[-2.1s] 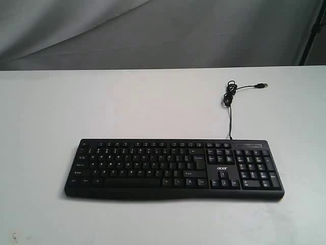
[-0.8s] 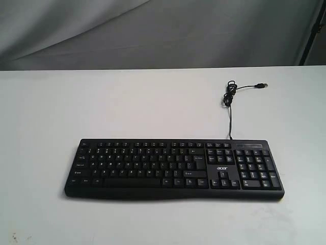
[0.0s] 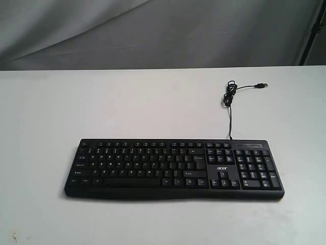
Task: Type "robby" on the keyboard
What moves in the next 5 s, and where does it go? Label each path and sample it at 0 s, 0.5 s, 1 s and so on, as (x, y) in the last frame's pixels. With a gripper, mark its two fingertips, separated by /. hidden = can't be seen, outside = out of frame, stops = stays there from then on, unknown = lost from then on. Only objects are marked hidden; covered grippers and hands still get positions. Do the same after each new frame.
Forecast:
robot's right gripper: outside outside (217, 60)/(217, 60) (105, 140)/(105, 140) (104, 143)/(104, 143) (110, 152)/(110, 152) (111, 155)/(111, 155) (113, 155)/(113, 155) (114, 155)/(114, 155) (114, 155)/(114, 155) (112, 148)/(112, 148)

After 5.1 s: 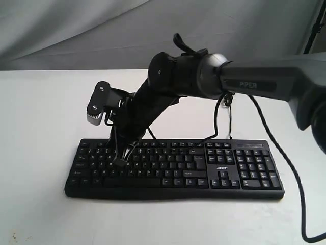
robot's right gripper: (112, 145)/(112, 145) (144, 150)/(144, 150) (159, 147)/(159, 147) (160, 151)/(160, 151) (158, 154)/(158, 154) (158, 154)/(158, 154) (157, 156)/(157, 156) (155, 153)/(155, 153) (123, 161)/(123, 161) (124, 166)/(124, 166) (125, 168)/(125, 168)

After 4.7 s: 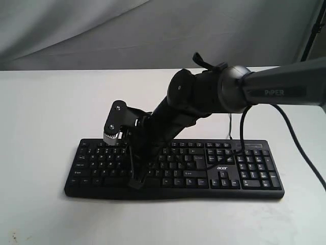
robot's right gripper: (124, 166)/(124, 166) (125, 169)/(125, 169) (125, 169)/(125, 169) (125, 169)/(125, 169) (126, 167)/(126, 167) (126, 169)/(126, 169) (124, 164)/(124, 164) (125, 153)/(125, 153) (130, 155)/(130, 155) stops

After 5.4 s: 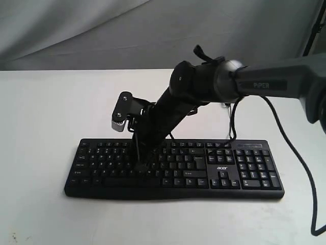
robot's right gripper: (131, 155)/(131, 155) (127, 141)/(127, 141) (144, 46)/(144, 46) outside outside outside outside outside outside outside outside

